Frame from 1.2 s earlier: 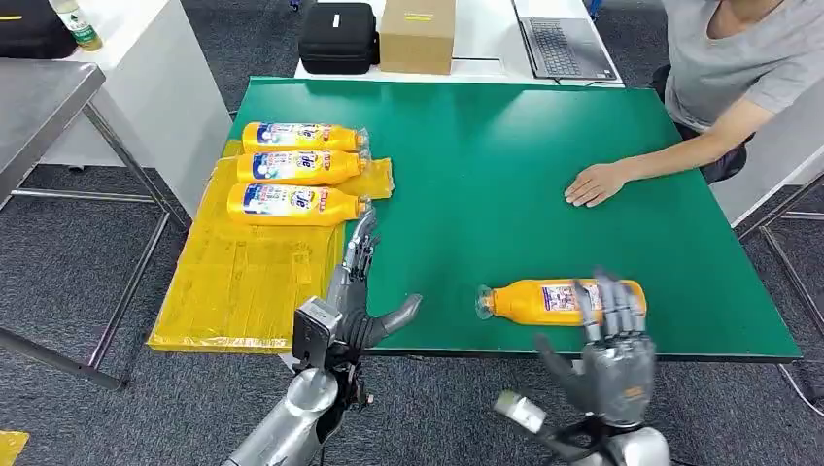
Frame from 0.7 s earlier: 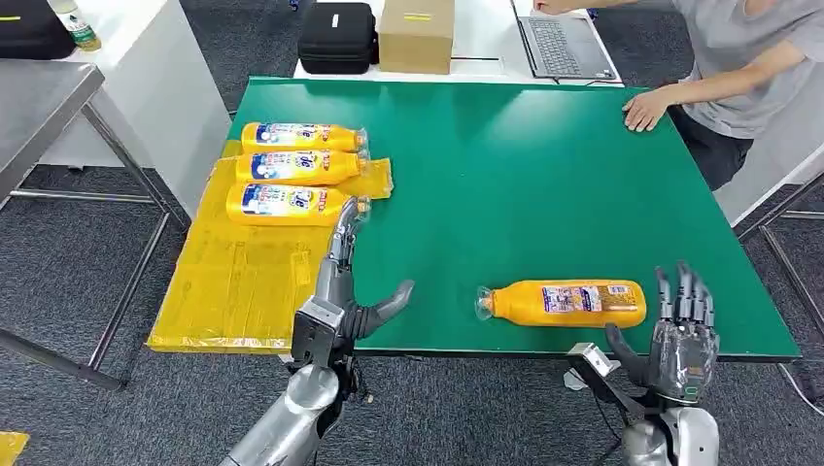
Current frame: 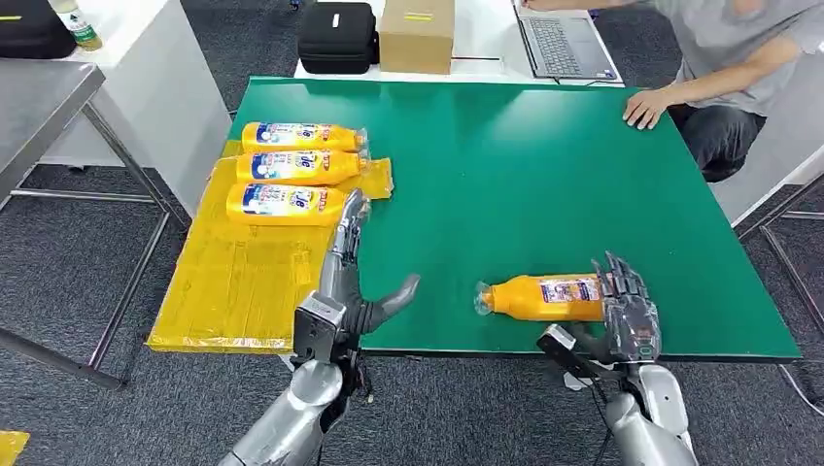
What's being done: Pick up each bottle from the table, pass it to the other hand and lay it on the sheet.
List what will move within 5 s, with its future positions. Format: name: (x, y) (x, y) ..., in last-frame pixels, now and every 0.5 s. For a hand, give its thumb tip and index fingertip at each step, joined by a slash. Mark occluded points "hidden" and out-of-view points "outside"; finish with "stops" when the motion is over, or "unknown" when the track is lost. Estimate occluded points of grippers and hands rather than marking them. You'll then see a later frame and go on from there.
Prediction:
orange plastic bottle: (563, 297) (563, 296) (569, 275) (579, 291) (584, 284) (577, 274) (527, 249) (486, 238) (455, 240) (439, 241) (430, 244)
left robot hand: (416, 277)/(359, 191) (430, 277)/(376, 187) (440, 282)/(394, 189) (447, 278)/(399, 188) (429, 266)/(374, 188) (417, 258)/(358, 191) (431, 271)/(380, 207) (442, 274)/(391, 211) (443, 271)/(393, 212) (450, 275)/(400, 215) (457, 277)/(405, 211)
right robot hand: (572, 327)/(595, 261) (570, 327)/(588, 261) (588, 313)/(608, 261) (600, 322)/(615, 275) (599, 326)/(620, 276) (586, 323)/(613, 271) (533, 291)/(564, 240) (496, 279)/(524, 227) (469, 281)/(495, 228) (458, 285)/(481, 229) (452, 289)/(470, 227)
human hand on the left: (536, 8)/(523, 4) (536, 6)/(524, 4) (533, 22)/(520, 15) (529, 23)/(516, 17) (530, 19)/(517, 13) stops

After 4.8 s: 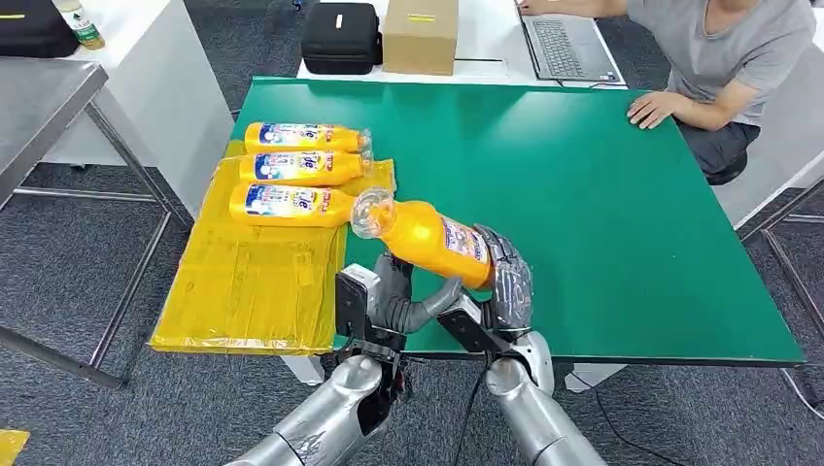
orange plastic bottle: (433, 242) (425, 246) (415, 247) (418, 242) (421, 240) (419, 241) (419, 239) (398, 234) (356, 226) (340, 223) (338, 245)
left robot hand: (457, 279)/(406, 216) (456, 274)/(403, 203) (449, 260)/(396, 197) (451, 253)/(407, 198) (454, 252)/(418, 200) (454, 255)/(419, 200) (451, 254)/(414, 199) (424, 250)/(391, 189) (375, 250)/(362, 179) (351, 254)/(356, 185) (353, 272)/(359, 215)
right robot hand: (455, 288)/(475, 228) (448, 290)/(463, 227) (444, 289)/(459, 225) (451, 284)/(469, 221) (453, 284)/(473, 218) (444, 290)/(467, 218) (436, 294)/(468, 218) (439, 290)/(479, 219) (443, 286)/(489, 222) (448, 288)/(497, 228) (452, 291)/(505, 234)

